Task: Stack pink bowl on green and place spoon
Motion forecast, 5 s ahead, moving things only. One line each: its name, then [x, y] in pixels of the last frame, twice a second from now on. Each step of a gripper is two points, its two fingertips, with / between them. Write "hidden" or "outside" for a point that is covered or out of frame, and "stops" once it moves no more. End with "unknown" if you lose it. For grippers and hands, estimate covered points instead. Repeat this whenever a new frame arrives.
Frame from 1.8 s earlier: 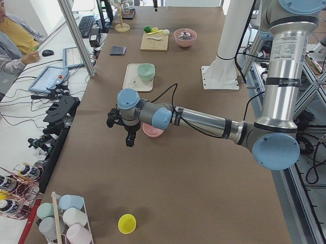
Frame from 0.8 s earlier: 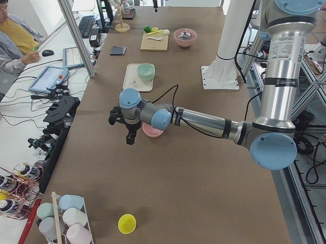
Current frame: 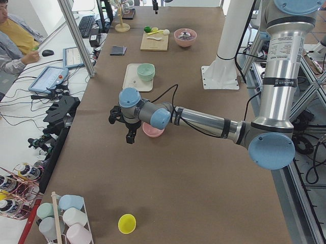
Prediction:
small pink bowl: [153, 129] [153, 129] [153, 129] [153, 129] [153, 129] [151, 122] [146, 102] [141, 82] [141, 74] [144, 72] [146, 70]
left gripper: [128, 143]/[132, 143] [129, 140]/[133, 141] [131, 138]/[134, 139] [136, 139]/[140, 140] [141, 139]/[145, 140] [142, 131]/[147, 132] [137, 109]/[141, 110] [132, 86]/[135, 87] [132, 76]/[135, 77] [135, 74]/[138, 75] [137, 73]/[139, 74]
right gripper: [156, 14]/[156, 13] [156, 15]/[156, 14] [155, 17]/[156, 15] [154, 22]/[154, 20] [152, 26]/[152, 25] [151, 31]/[152, 29] [152, 34]/[152, 33] [152, 37]/[153, 36] stops

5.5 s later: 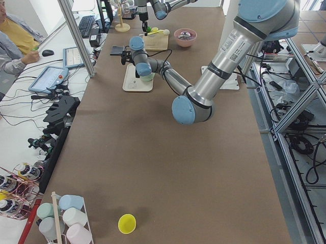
white spoon: [148, 35] [142, 45] [143, 52] [144, 58] [147, 62] [149, 65] [152, 68] stops
left gripper: [137, 77]/[139, 78] [130, 105]/[134, 106] [131, 116]/[134, 117] [132, 126]/[135, 127] [129, 138]/[132, 140] [125, 151]/[128, 152] [121, 163]/[125, 165] [128, 171]/[131, 172] [133, 178]/[137, 179] [133, 177]/[136, 178] [132, 175]/[136, 176]
right gripper: [146, 36]/[146, 35] [141, 46]/[142, 44] [141, 52]/[142, 51] [141, 58]/[142, 57] [142, 46]/[144, 44] [144, 33]/[145, 31] [146, 20]/[147, 18] [150, 17]/[151, 15] [154, 14]/[155, 12] stops

